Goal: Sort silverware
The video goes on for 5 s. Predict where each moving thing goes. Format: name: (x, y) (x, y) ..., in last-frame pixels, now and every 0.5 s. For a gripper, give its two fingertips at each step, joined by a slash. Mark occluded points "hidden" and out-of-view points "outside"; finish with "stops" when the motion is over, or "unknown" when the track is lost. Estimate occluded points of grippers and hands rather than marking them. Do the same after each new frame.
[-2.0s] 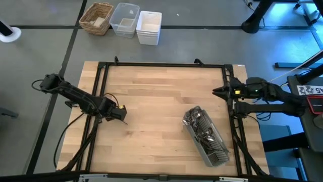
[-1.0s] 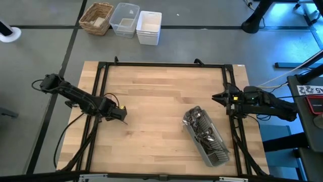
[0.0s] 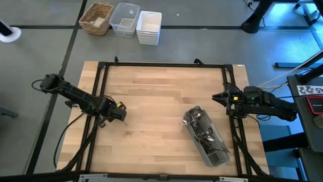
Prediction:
metal spoon: (119, 118) (119, 118) (120, 118) (120, 118) (120, 119) (127, 114) (139, 97) (167, 93) (193, 114) (199, 121) (201, 123)
robot's left gripper: (116, 117)/(116, 117) (115, 120)/(116, 118) (114, 121)/(119, 116) (116, 119)/(119, 116) (119, 118)/(120, 118) (125, 115)/(125, 115) (139, 99)/(139, 99) (164, 90)/(164, 90) (197, 111)/(197, 111) (203, 123)/(203, 124) (202, 123)/(202, 124)

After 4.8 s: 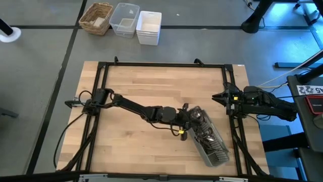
robot's left gripper: (202, 123)/(202, 124) (202, 121)/(202, 122) (202, 120)/(202, 123) (202, 112)/(202, 118) (155, 94)/(155, 99) (124, 91)/(124, 97) (125, 96)/(125, 101) (128, 98)/(128, 103) stops

